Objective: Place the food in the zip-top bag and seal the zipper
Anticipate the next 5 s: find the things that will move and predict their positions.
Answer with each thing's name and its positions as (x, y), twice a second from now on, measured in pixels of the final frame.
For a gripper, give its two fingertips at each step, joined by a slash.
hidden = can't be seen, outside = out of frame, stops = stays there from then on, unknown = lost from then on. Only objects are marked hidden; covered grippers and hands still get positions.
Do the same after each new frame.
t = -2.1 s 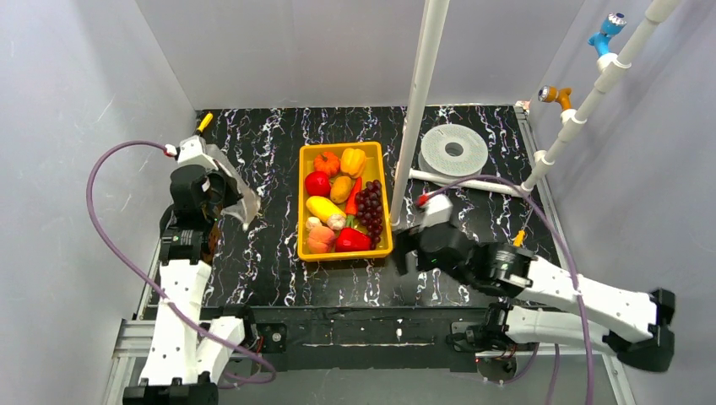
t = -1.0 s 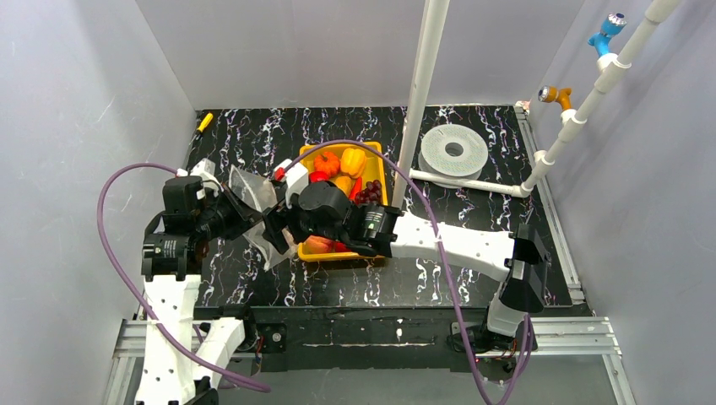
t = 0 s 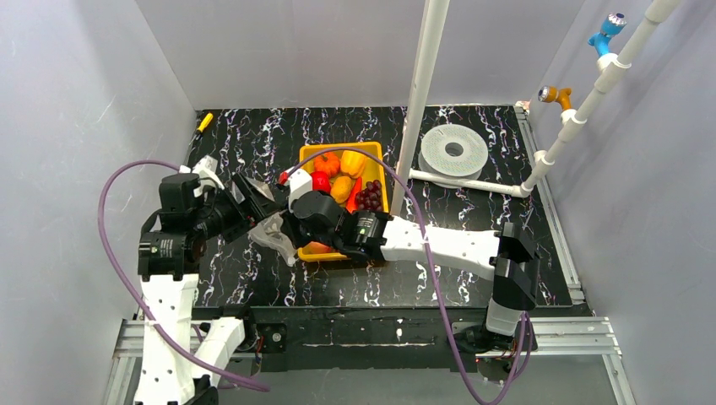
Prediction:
clear dotted zip-top bag: (266, 220) (267, 212) (266, 219) (261, 227) (261, 234) (258, 232) (254, 230) (255, 237) (257, 242) (259, 236) (260, 235)
robot's left gripper: (257, 221)/(278, 206) (235, 235)/(251, 216) (248, 223)/(252, 219) (240, 221)/(247, 217) (237, 225)/(251, 217) (240, 230)/(241, 229) (240, 220)/(240, 220) (260, 224)/(260, 224) (263, 222)/(263, 222) stops
robot's right gripper: (282, 228)/(282, 228) (286, 223)/(286, 222) (286, 228)/(287, 227) (274, 233)/(276, 233) (262, 233)/(263, 232) (263, 232)/(263, 232) (269, 239)/(274, 238) (302, 245)/(322, 232) (341, 235)/(363, 218) (345, 245)/(361, 223) (341, 247)/(356, 228)

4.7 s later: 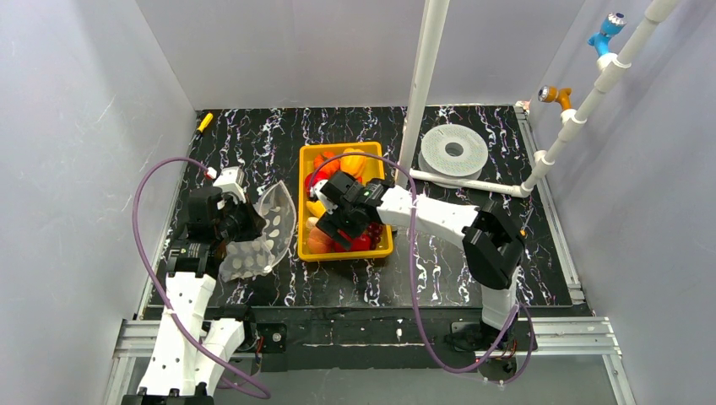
red bell pepper: (352, 239) (351, 239) (350, 233) (331, 219) (315, 210) (317, 211) (318, 211) (318, 213) (318, 213) (319, 206) (300, 207)
robot's right gripper: (343, 245)/(359, 224) (340, 247)/(355, 228) (340, 244)/(354, 227) (321, 210)/(339, 196) (297, 200)/(299, 199) (311, 205)/(335, 187) (307, 215)/(328, 194) (308, 219)/(328, 200) (312, 215)/(325, 201) (315, 209)/(332, 196) (302, 210)/(320, 200)

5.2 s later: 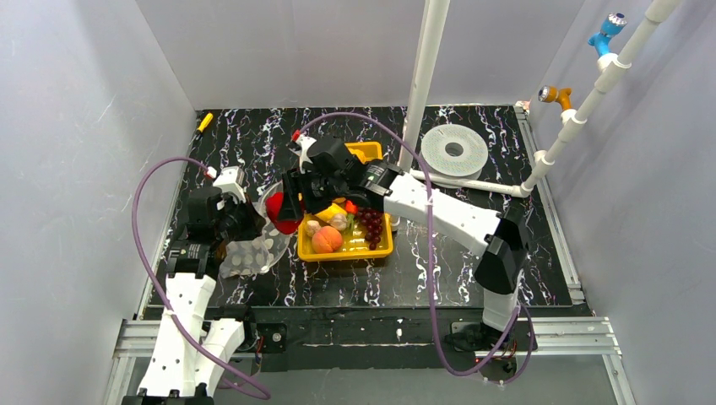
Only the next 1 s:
red bell pepper: (283, 213) (264, 231) (245, 249)
robot's right gripper: (280, 216)/(298, 209) (275, 226)/(293, 222) (268, 224)/(294, 216)

